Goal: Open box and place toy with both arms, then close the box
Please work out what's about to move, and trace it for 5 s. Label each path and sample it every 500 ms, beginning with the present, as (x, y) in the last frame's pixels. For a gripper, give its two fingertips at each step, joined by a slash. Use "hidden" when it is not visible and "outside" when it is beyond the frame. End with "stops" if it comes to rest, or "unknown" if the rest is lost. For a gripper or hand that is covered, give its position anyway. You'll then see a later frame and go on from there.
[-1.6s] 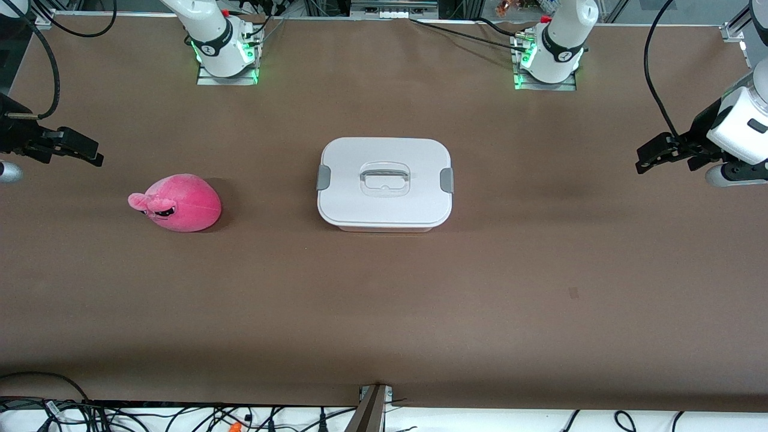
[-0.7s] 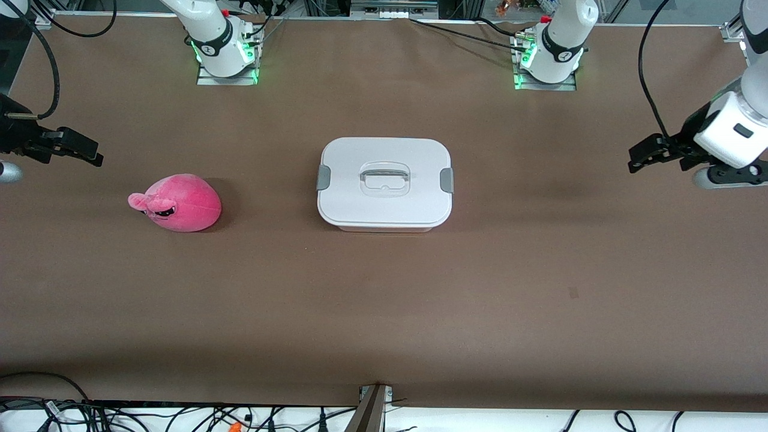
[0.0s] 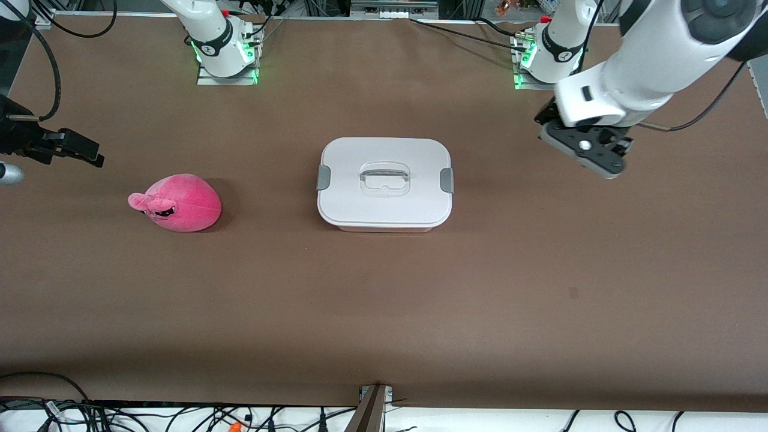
white box lid with handle: (385, 181) (385, 181) (385, 181) (385, 181) (385, 181) (385, 183) (385, 181) (397, 169) (474, 180) (558, 195) (595, 196)
robot's left gripper: (544, 136)/(584, 161) (481, 142)/(503, 179) (417, 157)/(425, 195) (402, 151)/(405, 185) (389, 160)/(391, 184) (396, 180)/(396, 182) (395, 175)/(396, 178) (403, 160)/(403, 163) (467, 161)/(467, 164) (582, 186)/(583, 189) (635, 190)/(636, 193)
robot's right gripper: (53, 160)/(100, 163) (59, 165)/(106, 168) (59, 165)/(105, 168) (59, 165)/(106, 168) (59, 165)/(106, 168) (59, 165)/(106, 168) (59, 166)/(106, 168) (94, 188)/(137, 189) (136, 204)/(173, 205) stops

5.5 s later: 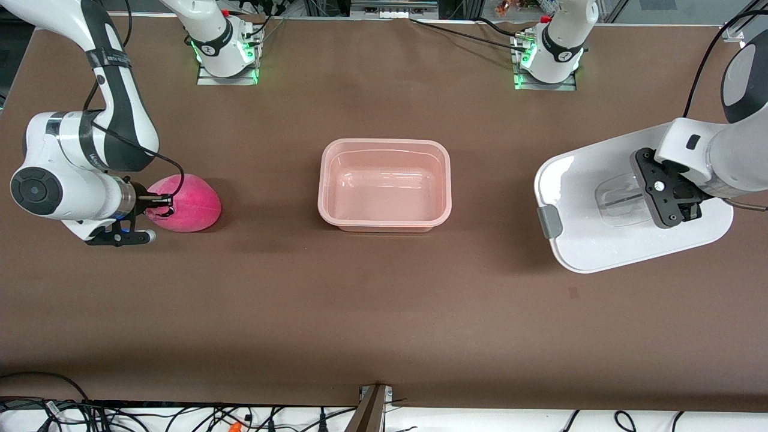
white box lid with handle: (634, 197) (634, 197) (634, 197) (634, 197) (634, 197) (634, 197) (634, 197) (634, 197) (617, 195) (597, 193) (577, 191)
pink plush toy: (179, 203) (181, 212) (221, 180) (306, 158) (387, 160) (427, 169) (422, 172) (416, 175) (404, 180) (391, 185) (377, 191)
robot's left gripper: (650, 192)/(652, 195) (650, 192)/(652, 195) (650, 192)/(652, 195) (650, 192)/(652, 195) (650, 192)/(652, 195) (650, 192)/(652, 195) (650, 192)/(651, 195) (652, 193)/(653, 196) (651, 193)/(652, 196) (650, 193)/(652, 196) (611, 189)/(612, 192)
robot's right gripper: (156, 202)/(167, 202) (144, 190)/(148, 190) (196, 158)/(200, 159) (285, 133)/(289, 135) (372, 129)/(374, 131) (403, 160)/(405, 163) (402, 152)/(404, 155) (395, 158)/(397, 161) (387, 162)/(390, 165) (341, 162)/(360, 181) (260, 183)/(291, 196)

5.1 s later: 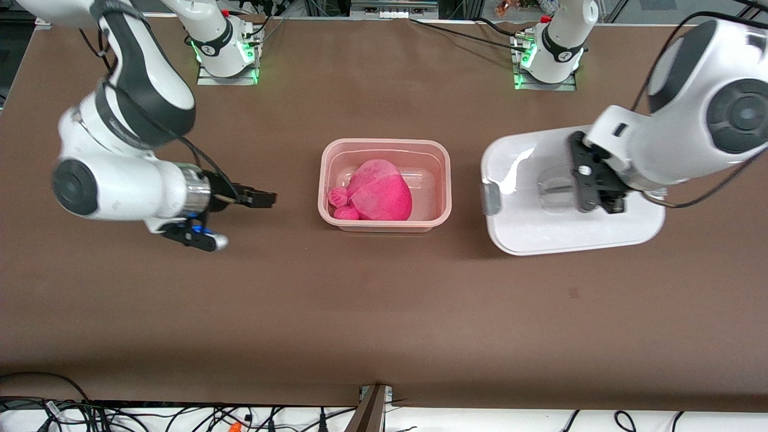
white box lid with handle: (572, 191) (476, 185) (427, 183) (408, 184) (388, 185) stops
robot's left gripper: (587, 185)/(587, 188) (483, 180)/(483, 183) (415, 179)/(415, 182) (402, 176)/(402, 178) (395, 178)/(395, 180) (396, 176)/(396, 178) (396, 175)/(396, 178) (397, 172)/(397, 180) (399, 156)/(399, 186) (422, 127)/(438, 159) (492, 149)/(527, 179)
robot's right gripper: (236, 189)/(270, 197) (118, 186)/(165, 188) (84, 169)/(133, 170) (60, 157)/(109, 162) (56, 156)/(104, 161) (71, 162)/(117, 166) stops

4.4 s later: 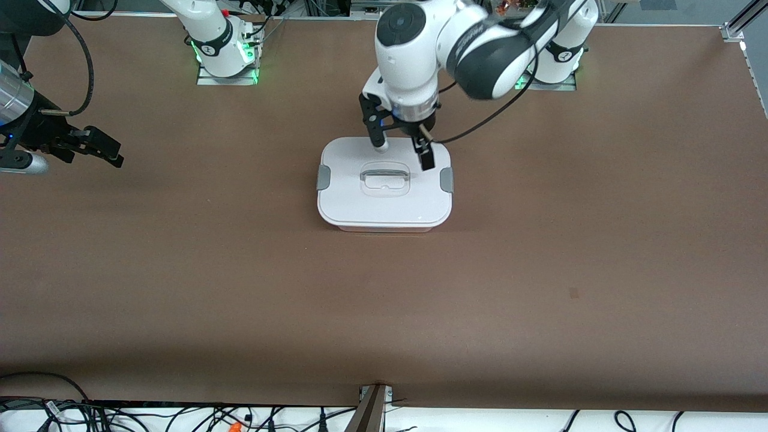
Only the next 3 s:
robot's left gripper: (415, 135)/(425, 168) (467, 140)/(496, 171) (547, 168)/(589, 194) (617, 163)/(667, 180) (656, 150)/(705, 149) stops
robot's right gripper: (73, 159)/(119, 163) (75, 158)/(120, 162) (66, 156)/(111, 161) (62, 148)/(108, 152) (65, 148)/(110, 153) (63, 152)/(109, 156) (63, 156)/(110, 158)

